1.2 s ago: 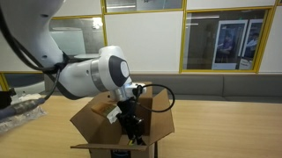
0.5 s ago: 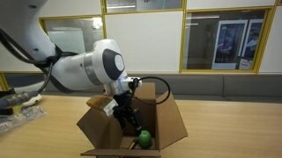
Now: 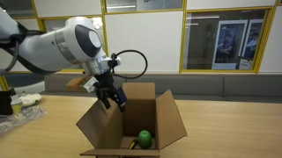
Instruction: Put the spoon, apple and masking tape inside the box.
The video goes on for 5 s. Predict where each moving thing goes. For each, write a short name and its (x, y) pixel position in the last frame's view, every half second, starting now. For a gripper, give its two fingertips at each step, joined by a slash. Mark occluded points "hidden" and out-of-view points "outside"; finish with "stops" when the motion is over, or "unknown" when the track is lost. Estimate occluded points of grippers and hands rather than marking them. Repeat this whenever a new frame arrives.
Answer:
open cardboard box: (132, 125) (132, 125) (132, 125) (132, 125) (132, 125) (132, 125) (133, 125) (150, 124) (172, 123) (194, 123) (214, 123)
green apple: (145, 139) (145, 139) (145, 139) (145, 139) (145, 139) (145, 139) (145, 139) (152, 137) hidden hidden hidden
yellow and black spoon: (133, 144) (133, 144) (133, 144) (133, 144) (133, 144) (133, 144) (133, 144) (141, 144) hidden hidden hidden
gripper: (123, 110)/(109, 108) (106, 88)/(93, 89) (86, 91)/(71, 90) (70, 114)/(53, 113) (66, 142)/(49, 141) (85, 151)/(67, 156) (102, 156)/outside outside outside outside outside/(165, 156)

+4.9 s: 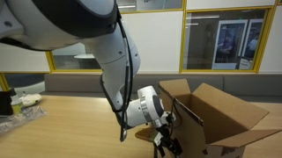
open cardboard box: (213, 123) (218, 122) (223, 122) stops
gripper: outside/(164, 156) (187, 156)/(173, 151) (189, 155)/(175, 149) (173, 130)/(160, 127) (157, 107)/(143, 106) (136, 91)/(117, 91) (119, 89)/(94, 87) (111, 88)/(83, 86) (98, 84)/(69, 83) (91, 83)/(61, 83) (90, 85)/(61, 85)

